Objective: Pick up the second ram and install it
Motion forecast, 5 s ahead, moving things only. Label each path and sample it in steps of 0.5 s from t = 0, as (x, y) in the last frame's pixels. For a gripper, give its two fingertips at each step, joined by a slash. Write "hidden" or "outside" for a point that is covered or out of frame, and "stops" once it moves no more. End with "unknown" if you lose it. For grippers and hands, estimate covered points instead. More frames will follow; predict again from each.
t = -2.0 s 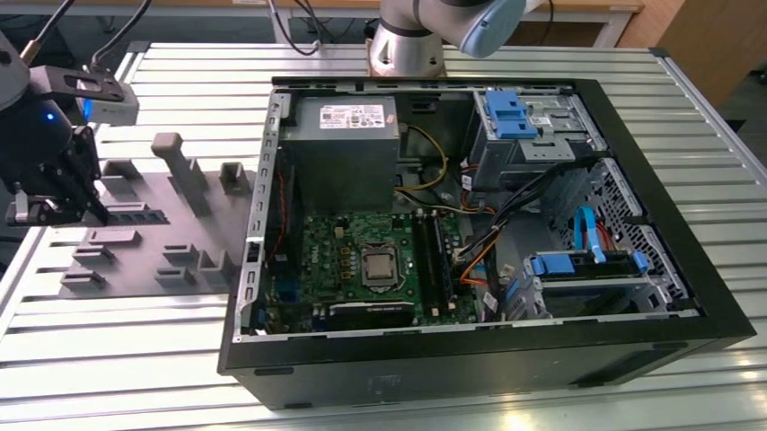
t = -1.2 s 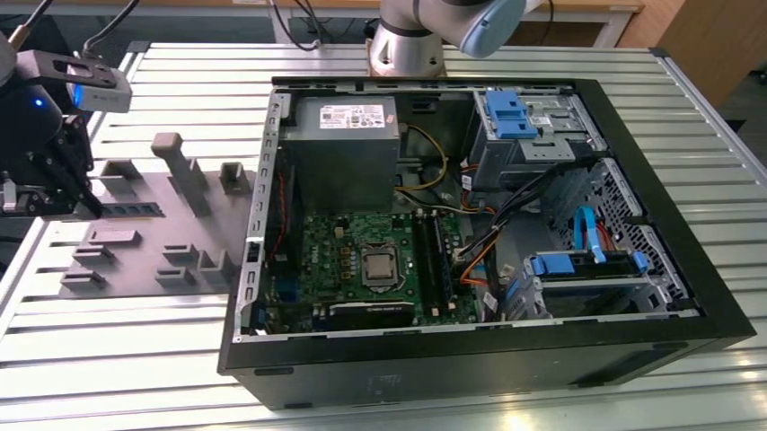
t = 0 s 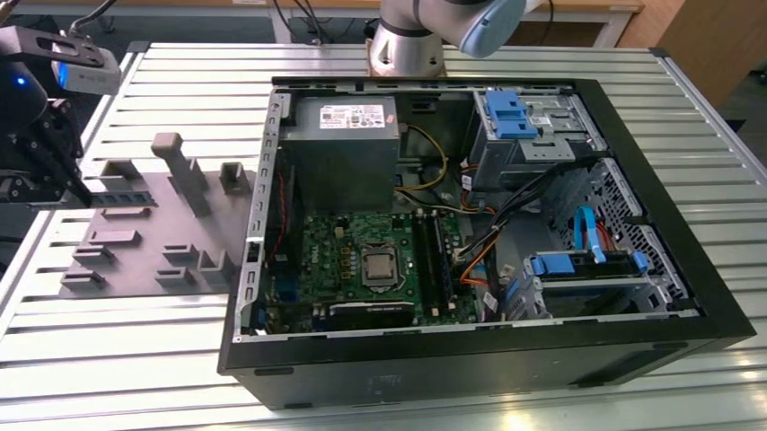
RAM stick: (88, 200) (83, 197) (81, 194) (79, 192) (77, 190) (75, 188) (73, 187) (70, 184) (67, 180) (62, 176) (58, 171)
gripper: (81, 203)/(80, 206) (78, 200)/(77, 203) (76, 198)/(75, 201) (75, 197)/(73, 199) (72, 194)/(71, 197) (71, 193)/(70, 196) (70, 192)/(69, 195) (67, 189)/(66, 192) (63, 185)/(62, 188) (59, 180)/(57, 183) (54, 175)/(52, 178)

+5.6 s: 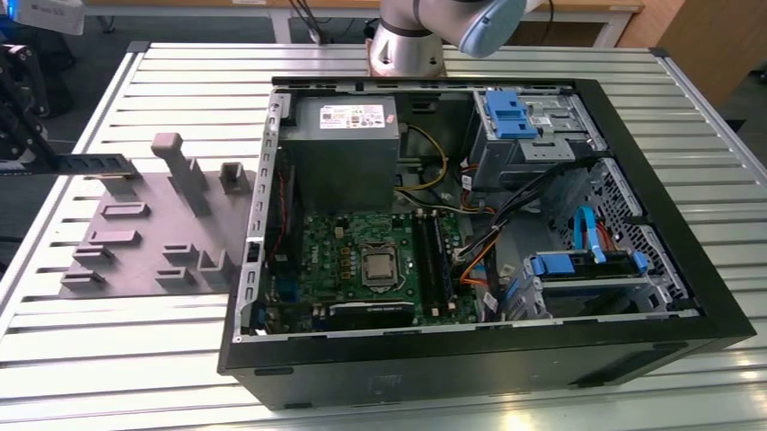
RAM stick: (53, 165) (45, 159) (38, 153) (29, 144) (21, 136) (19, 133) (18, 129) (18, 128) (21, 128) (27, 128) (30, 128)
gripper: (48, 169)/(46, 171) (43, 164)/(42, 167) (38, 158)/(36, 161) (30, 150)/(28, 153) (21, 141)/(19, 144) (15, 135)/(13, 138) (15, 134)/(13, 137) (18, 134)/(15, 137) (22, 134)/(20, 137) (26, 134)/(24, 137) (29, 134)/(27, 137)

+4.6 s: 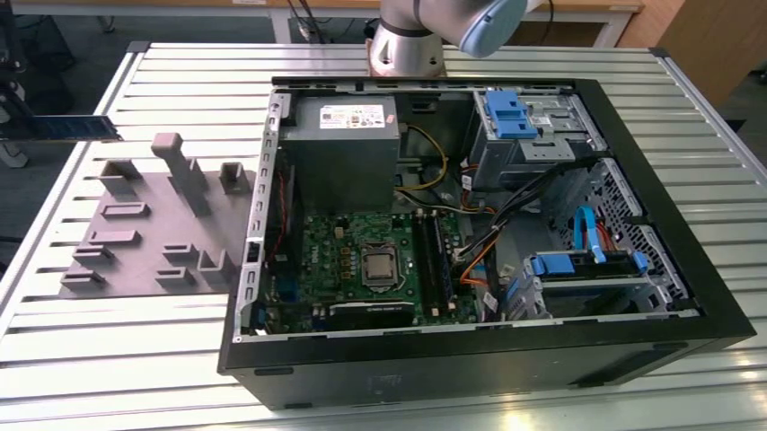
RAM stick: (28, 128) (31, 128) (33, 128) (35, 128) (37, 128) (39, 128) (42, 128) (45, 128) (50, 128) (56, 128) (62, 128)
gripper: (27, 134)/(25, 137) (30, 134)/(28, 137) (32, 134)/(30, 137) (34, 134)/(32, 137) (36, 134)/(34, 137) (38, 134)/(36, 137) (40, 134)/(38, 137) (43, 134)/(41, 137) (47, 134)/(45, 137) (53, 134)/(51, 137) (60, 134)/(58, 137)

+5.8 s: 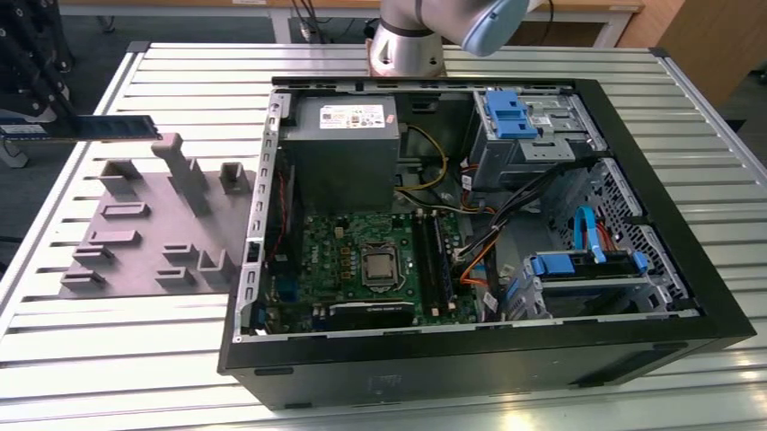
RAM stick: (72, 128) (79, 128) (85, 128) (93, 128) (100, 127) (107, 127) (114, 127) (120, 127) (127, 127) (134, 127) (142, 127)
gripper: (69, 134)/(67, 137) (76, 134)/(74, 137) (83, 133)/(81, 136) (90, 133)/(89, 136) (97, 133)/(96, 136) (104, 133)/(102, 136) (110, 133)/(109, 136) (117, 133)/(115, 136) (123, 133)/(122, 136) (130, 133)/(129, 136) (137, 132)/(135, 135)

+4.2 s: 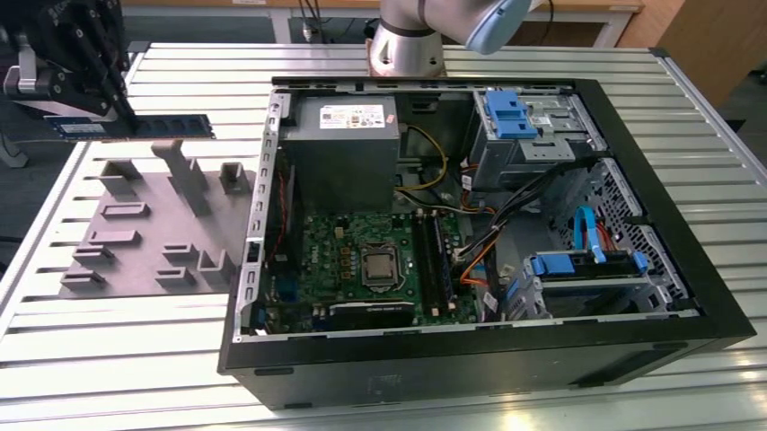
RAM stick: (129, 127) (137, 127) (144, 127) (151, 127) (159, 126) (167, 126) (176, 126) (185, 126) (193, 126) (202, 126) (211, 126)
gripper: (126, 133)/(124, 136) (133, 133)/(131, 136) (139, 132)/(138, 135) (146, 132)/(145, 135) (154, 132)/(152, 135) (161, 132)/(160, 135) (170, 132)/(168, 135) (178, 132)/(177, 135) (187, 132)/(186, 135) (196, 131)/(195, 134) (204, 131)/(204, 134)

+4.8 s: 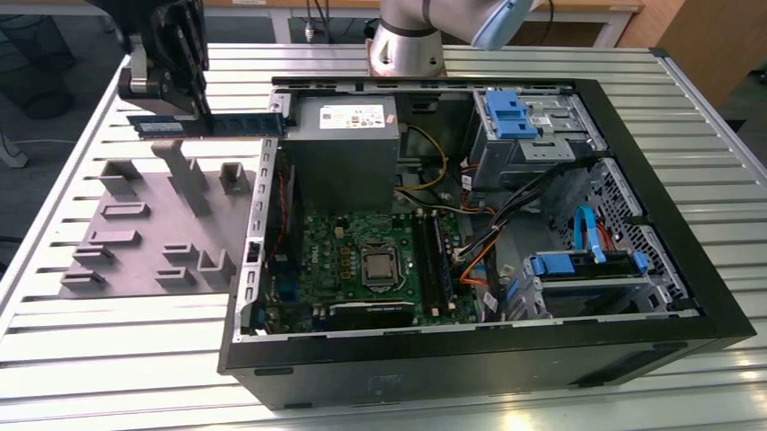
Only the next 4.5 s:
RAM stick: (207, 126) (216, 126) (225, 126) (234, 125) (244, 125) (254, 125) (264, 125) (274, 125) (286, 125) (296, 125)
gripper: (201, 131)/(200, 134) (210, 131)/(209, 134) (219, 131)/(218, 134) (227, 131)/(227, 134) (237, 131)/(236, 134) (247, 131)/(246, 133) (257, 130)/(256, 133) (267, 130)/(267, 133) (278, 130)/(278, 133) (290, 130)/(290, 133)

